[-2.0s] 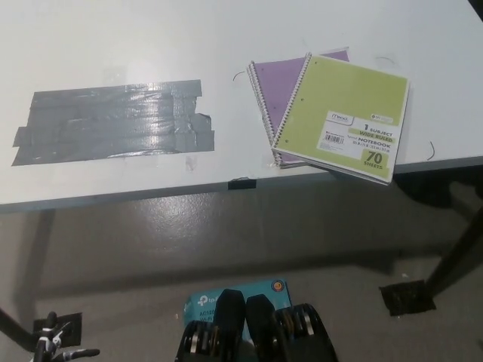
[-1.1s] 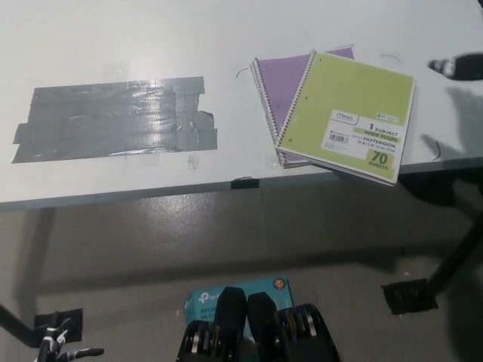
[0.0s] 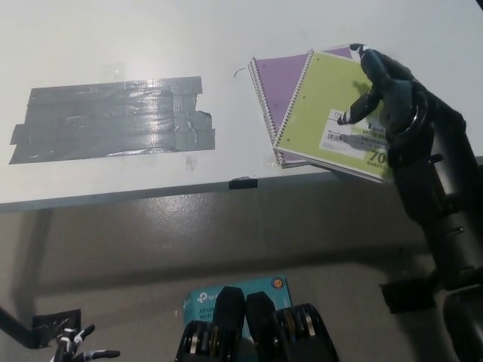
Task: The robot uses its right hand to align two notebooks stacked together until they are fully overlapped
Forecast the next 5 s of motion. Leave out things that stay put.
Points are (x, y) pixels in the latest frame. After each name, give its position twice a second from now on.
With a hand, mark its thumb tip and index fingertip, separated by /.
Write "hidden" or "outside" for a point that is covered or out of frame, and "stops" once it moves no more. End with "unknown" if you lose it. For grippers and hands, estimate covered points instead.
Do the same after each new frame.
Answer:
green spiral notebook: (347, 113) (343, 110) (338, 106) (341, 107) (334, 109) (346, 109) (346, 111) (341, 114) (339, 112) (333, 110) (331, 108)
left robot hand: (73, 318)/(93, 327) (85, 315)/(102, 328) (91, 314)/(107, 327) (94, 305)/(111, 317) (96, 302)/(115, 315) (97, 302)/(116, 315) (99, 302)/(117, 315) (100, 303)/(118, 315) (103, 301)/(121, 313) (106, 298)/(125, 310) (110, 296)/(128, 308)
right robot hand: (339, 121)/(351, 47) (337, 143)/(359, 79) (327, 138)/(348, 86) (329, 138)/(351, 103) (327, 143)/(334, 116) (349, 144)/(346, 118) (360, 147)/(349, 122) (363, 149)/(347, 124) (365, 146)/(347, 122) (361, 144)/(343, 120) (360, 142)/(340, 118)

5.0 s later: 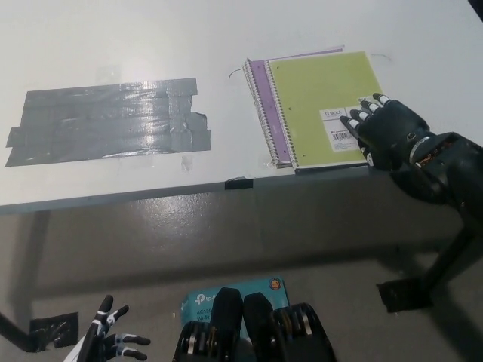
green spiral notebook: (332, 108) (318, 107) (311, 106) (311, 106) (310, 105) (314, 104) (320, 104) (328, 104) (327, 104) (318, 106) (322, 106)
left robot hand: (109, 296)/(128, 308) (114, 294)/(131, 305) (115, 294)/(132, 305) (115, 293)/(132, 304) (115, 293)/(133, 304) (115, 297)/(132, 307) (112, 308)/(128, 321) (106, 324)/(122, 339) (108, 326)/(128, 342) (97, 327)/(115, 341) (82, 325)/(100, 338)
right robot hand: (361, 142)/(341, 118) (345, 144)/(325, 118) (339, 145)/(319, 119) (338, 144)/(318, 119) (337, 143)/(318, 118) (339, 139)/(319, 106) (343, 122)/(317, 55) (349, 28)/(362, 0) (404, 179)/(397, 93) outside outside

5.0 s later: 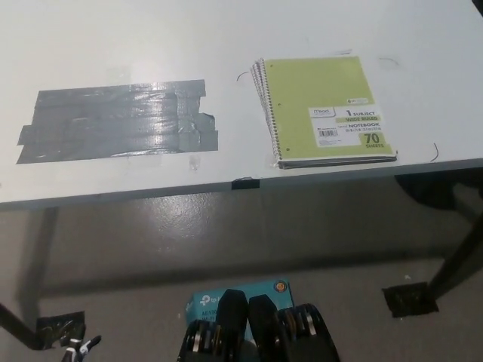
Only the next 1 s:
left robot hand: (82, 325)/(100, 338) (75, 325)/(97, 337) (66, 320)/(85, 332)

